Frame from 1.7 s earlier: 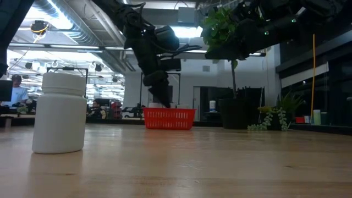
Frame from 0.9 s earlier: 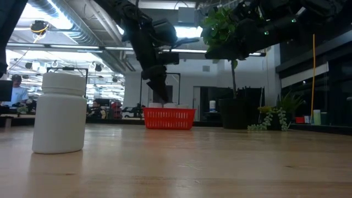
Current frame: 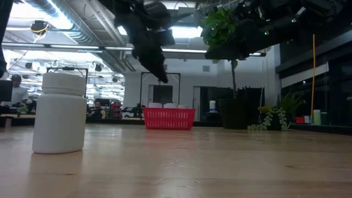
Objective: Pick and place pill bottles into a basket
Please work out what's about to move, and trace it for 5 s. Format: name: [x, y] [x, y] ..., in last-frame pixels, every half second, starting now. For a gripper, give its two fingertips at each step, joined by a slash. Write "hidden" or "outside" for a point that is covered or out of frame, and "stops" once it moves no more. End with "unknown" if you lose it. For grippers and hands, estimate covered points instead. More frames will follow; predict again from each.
robot's left gripper: [167, 82]/[166, 82] [137, 70]/[137, 70] [110, 40]/[110, 40] [93, 31]/[91, 29] [60, 37]/[49, 30] [88, 48]/[70, 39] [76, 52]/[49, 40] [46, 101]/[15, 97] [44, 144]/[10, 150] [56, 147]/[20, 156] [73, 148]/[33, 156]

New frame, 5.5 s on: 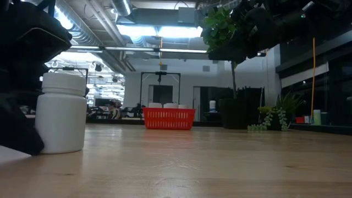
white pill bottle: [61, 113] [63, 110] [81, 80] [119, 34] [145, 42] [163, 55] [172, 56] [174, 56] [174, 56] [175, 53] [175, 53]
robot's left gripper: [80, 145]/[42, 153] [80, 140]/[51, 145] [92, 113]/[68, 110] [130, 58]/[118, 50] [154, 58]/[150, 54] [166, 73]/[162, 70] [177, 72]/[174, 71] [178, 71]/[174, 69] [178, 71]/[174, 69] [180, 68]/[176, 66] [180, 68]/[176, 66]
robot's right gripper: [209, 64]/[209, 64] [209, 64]/[209, 64] [209, 64]/[209, 64] [208, 62]/[208, 63] [202, 44]/[202, 45] [199, 26]/[197, 36] [184, 32]/[183, 42] [173, 50]/[175, 56] [172, 45]/[174, 52] [172, 46]/[174, 51] [174, 48]/[175, 52]

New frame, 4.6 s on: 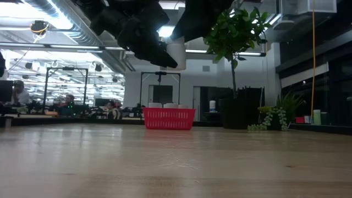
white pill bottle: [175, 53] [175, 53] [178, 57] [181, 73] [184, 86] [185, 92] [186, 98] [183, 107] [183, 110] [183, 112] [183, 113]
robot's left gripper: [180, 68]/[176, 66] [180, 68]/[176, 66] [171, 68]/[165, 66] [144, 43]/[143, 42] [130, 51]/[130, 50] [130, 54]/[130, 54] stops
robot's right gripper: [172, 46]/[174, 51] [174, 48]/[175, 52] [176, 50]/[176, 53] [176, 65]/[177, 66] [181, 81]/[184, 82] [182, 87]/[185, 87] [182, 92]/[186, 92] [179, 103]/[183, 102] [179, 103]/[183, 103] [179, 108]/[183, 108] [179, 109]/[184, 109]

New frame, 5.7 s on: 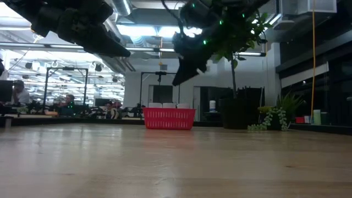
robot's left gripper: [130, 54]/[130, 54] [127, 44]/[127, 44] [107, 44]/[107, 44] [97, 38]/[97, 38] stops
robot's right gripper: [174, 91]/[175, 91] [170, 58]/[170, 58] [210, 31]/[210, 31] [253, 26]/[253, 26] [275, 38]/[275, 38] [276, 47]/[275, 48] stops

